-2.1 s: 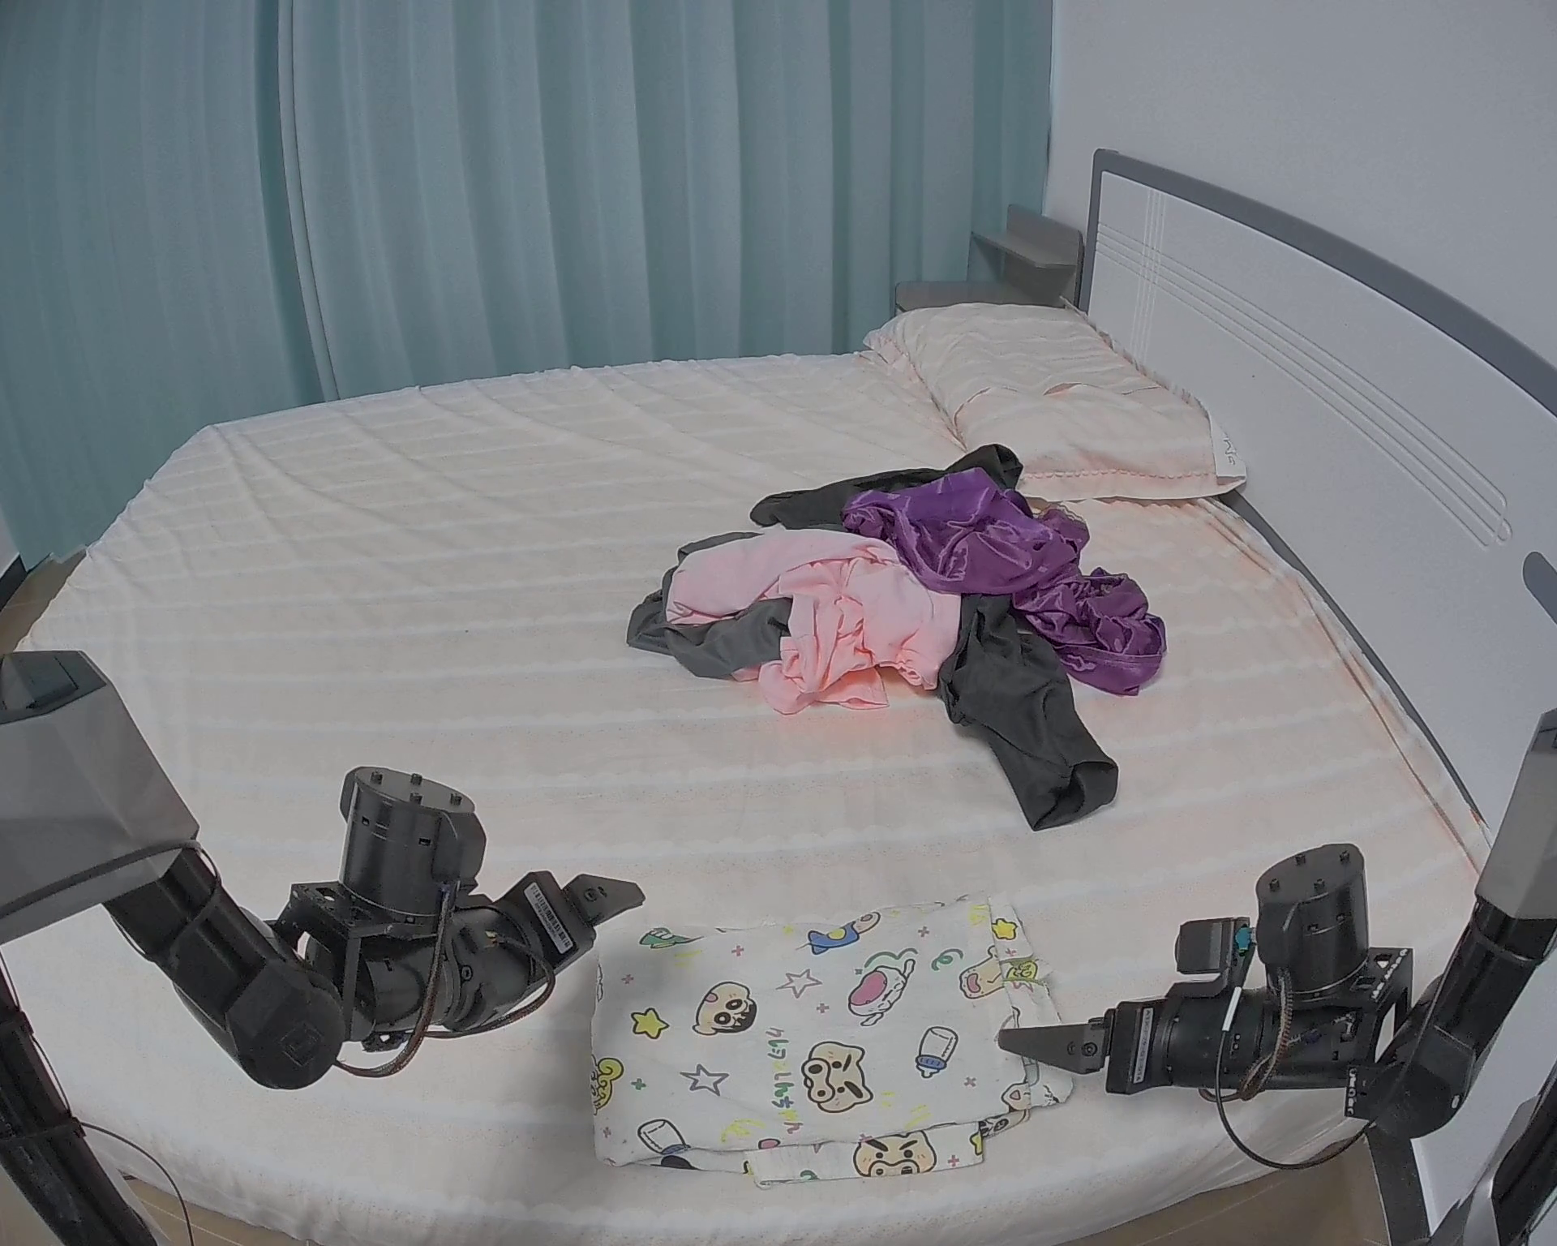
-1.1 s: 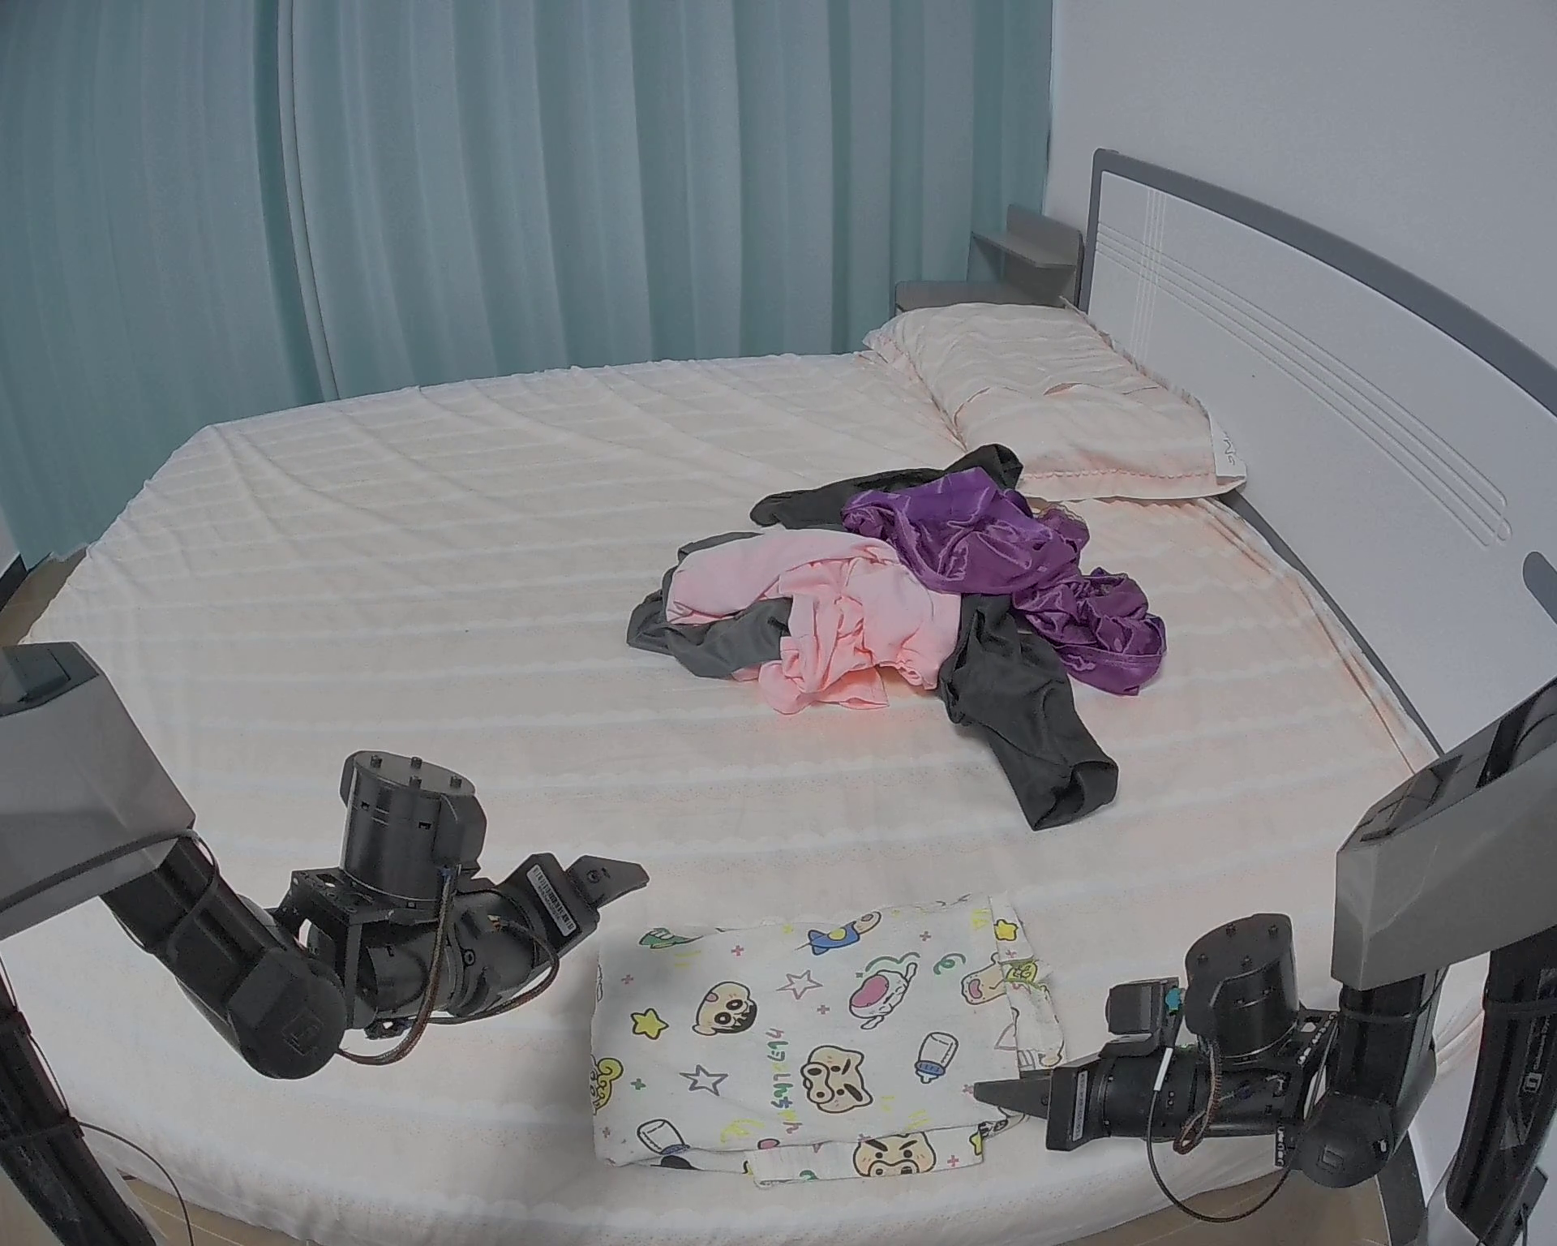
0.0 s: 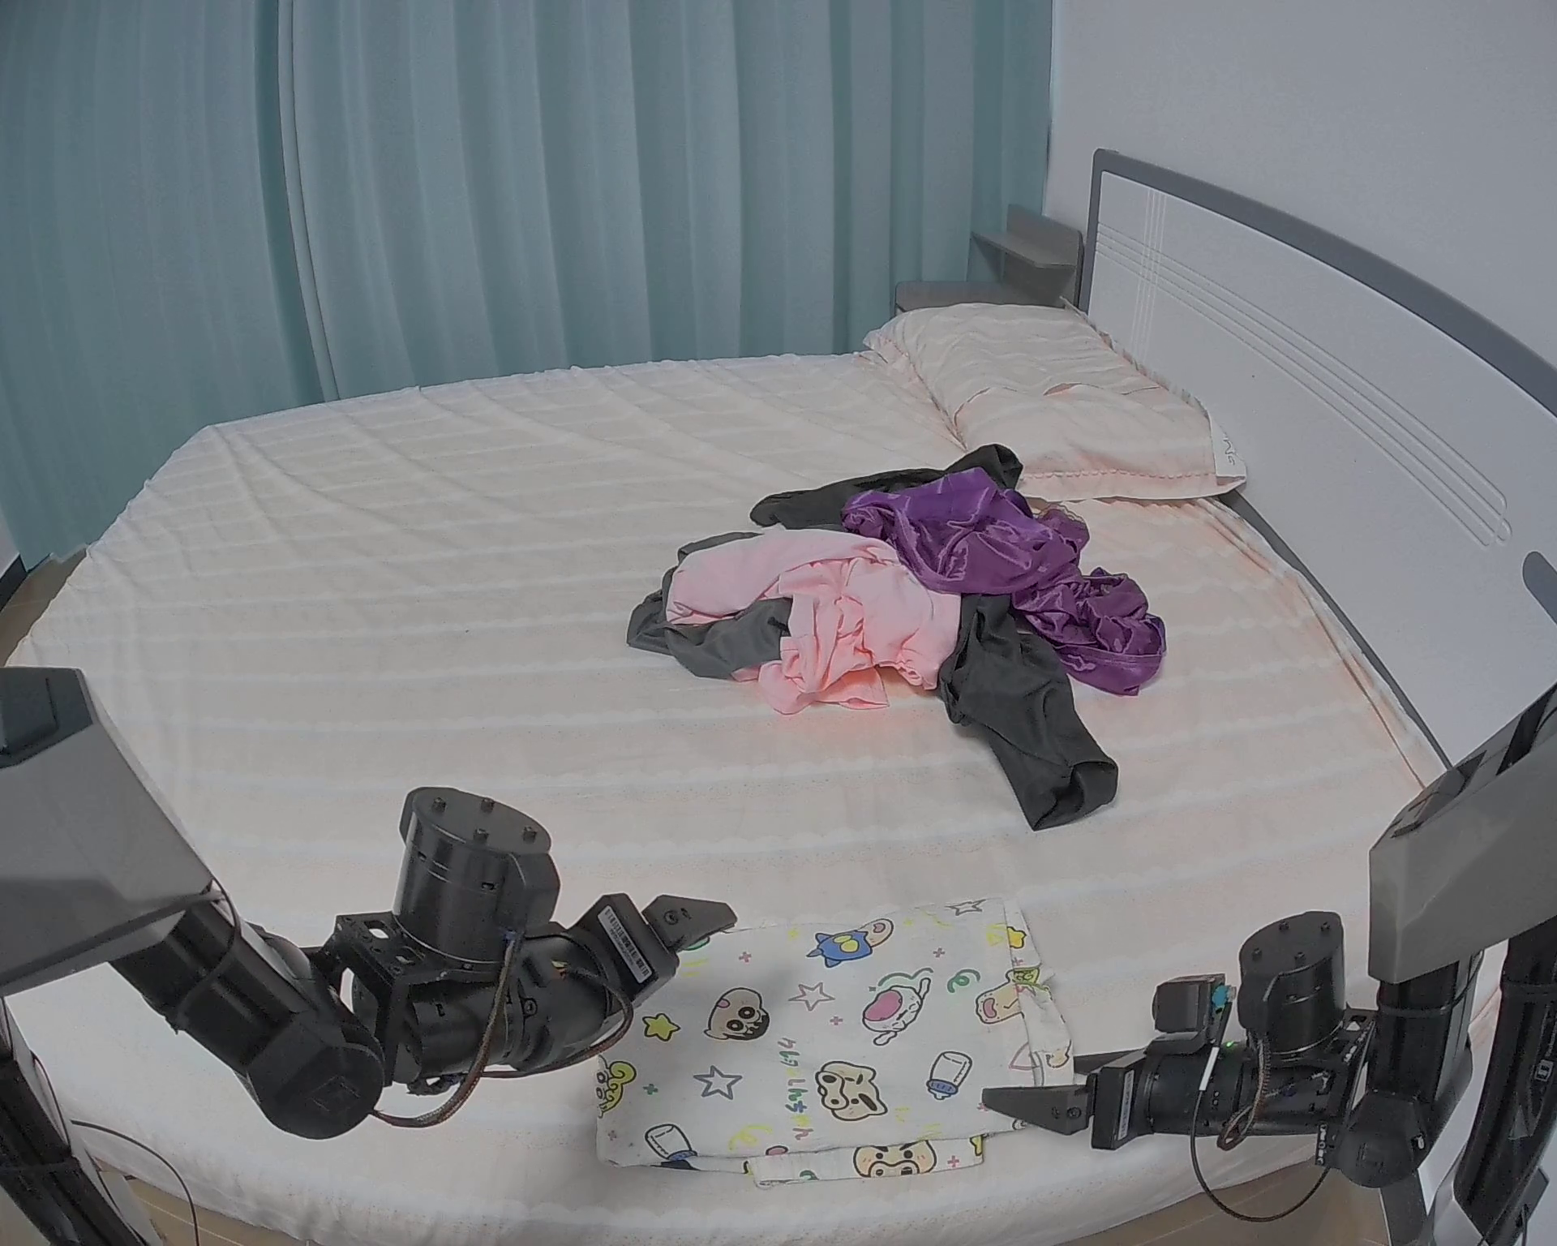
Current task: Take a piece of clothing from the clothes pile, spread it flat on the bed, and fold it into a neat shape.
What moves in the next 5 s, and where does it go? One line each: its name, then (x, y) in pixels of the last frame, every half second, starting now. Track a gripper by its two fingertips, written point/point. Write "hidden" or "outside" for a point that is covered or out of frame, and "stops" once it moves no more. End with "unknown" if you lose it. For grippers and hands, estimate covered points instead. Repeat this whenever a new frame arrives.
robot's left gripper: (633, 999)/(727, 918) (649, 1044)/(747, 977) (653, 1040)/(750, 966) (658, 1061)/(759, 993) (661, 1065)/(762, 998) (661, 1066)/(763, 1000) (662, 1065)/(763, 998) (590, 951)/(690, 879) (295, 757)/(400, 678) (29, 783)/(119, 714) outside
robot's right gripper: (989, 1090)/(1072, 1061) (999, 924)/(1075, 923) (942, 854)/(1017, 891) (924, 874)/(1002, 911) (928, 885)/(1006, 921) (989, 889)/(993, 891) (980, 880)/(1015, 900) (1037, 796)/(1106, 845) (1237, 702)/(1304, 738) (1410, 821)/(1460, 825) (1453, 997)/(1512, 963)

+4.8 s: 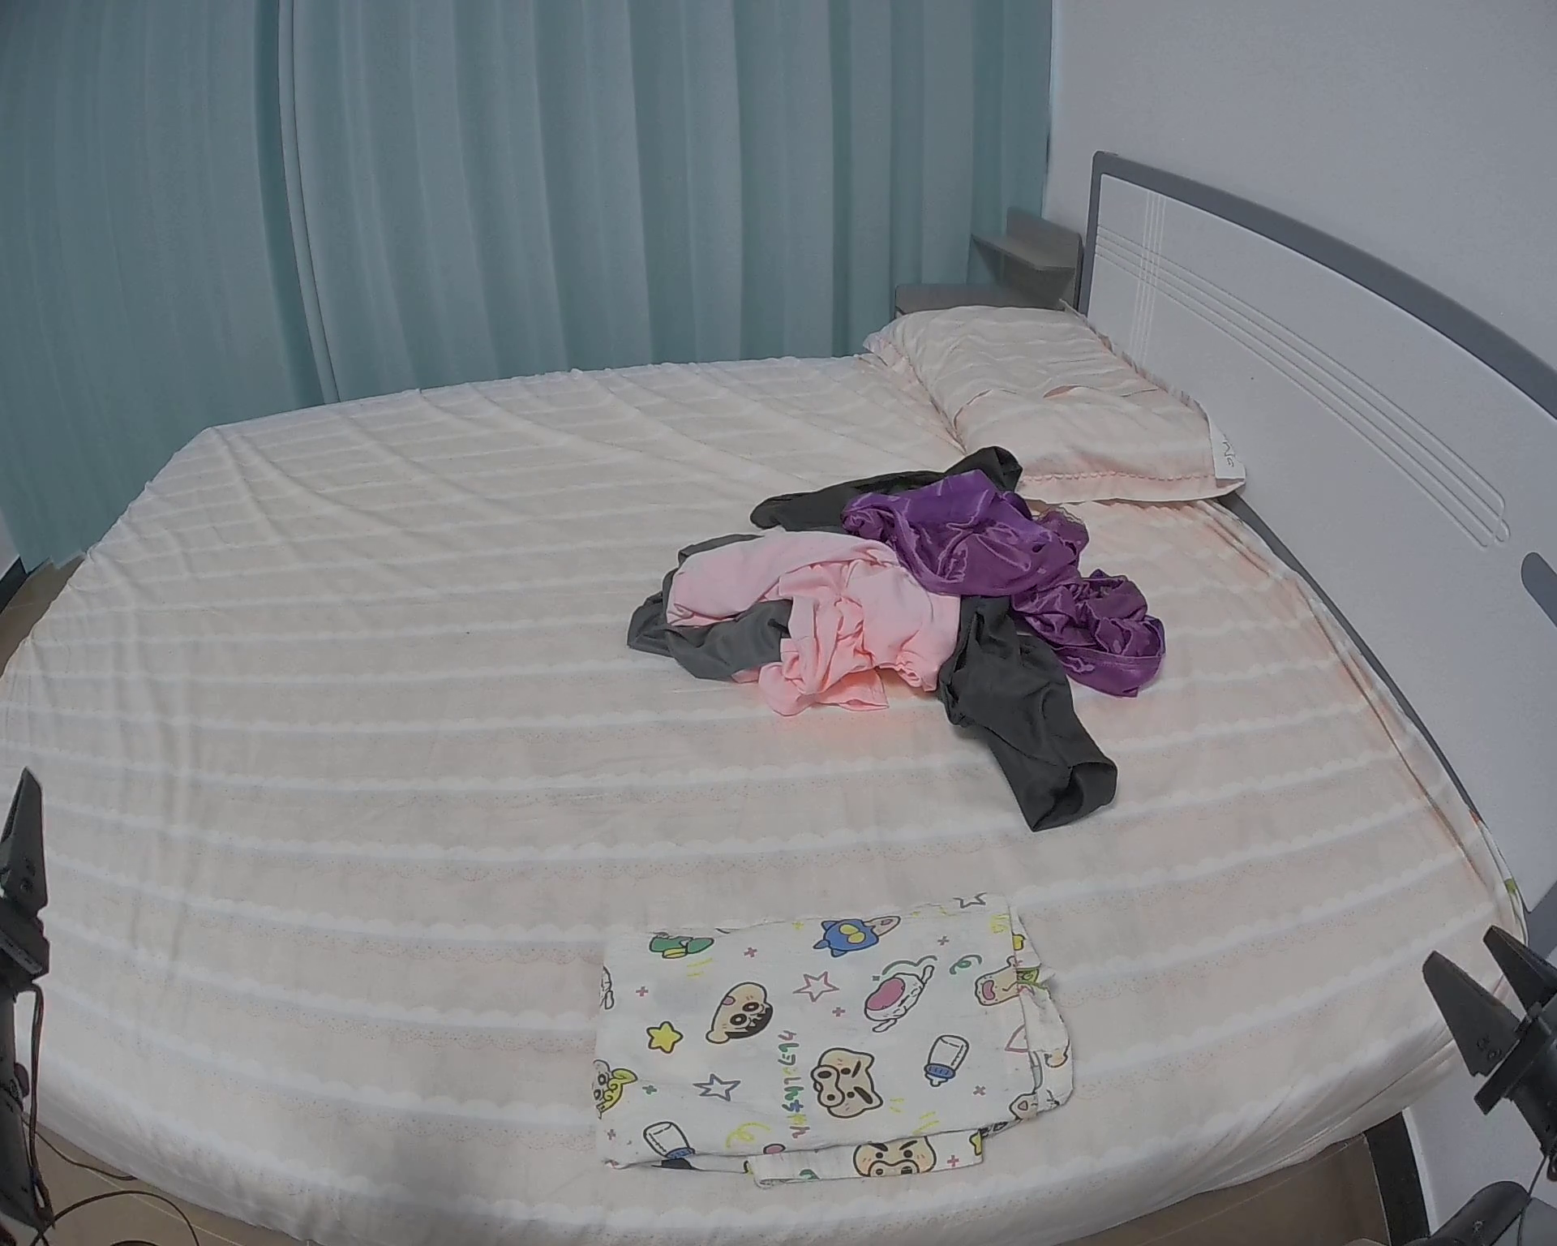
robot's left gripper: outside/(30, 784) outside outside/(82, 1023) (56, 1021)/(153, 1070) (55, 1034)/(157, 1075) stops
robot's right gripper: (1433, 956)/(1490, 933) (1448, 1052)/(1515, 1008) (1460, 1054)/(1543, 985) (1452, 1065)/(1546, 979) (1453, 1066)/(1532, 991) (1471, 1044)/(1533, 991) (1429, 1099)/(1509, 1007) (1459, 1055)/(1544, 994) (1470, 1043)/(1553, 990) (1460, 1054)/(1544, 983) (1460, 1054)/(1544, 983)

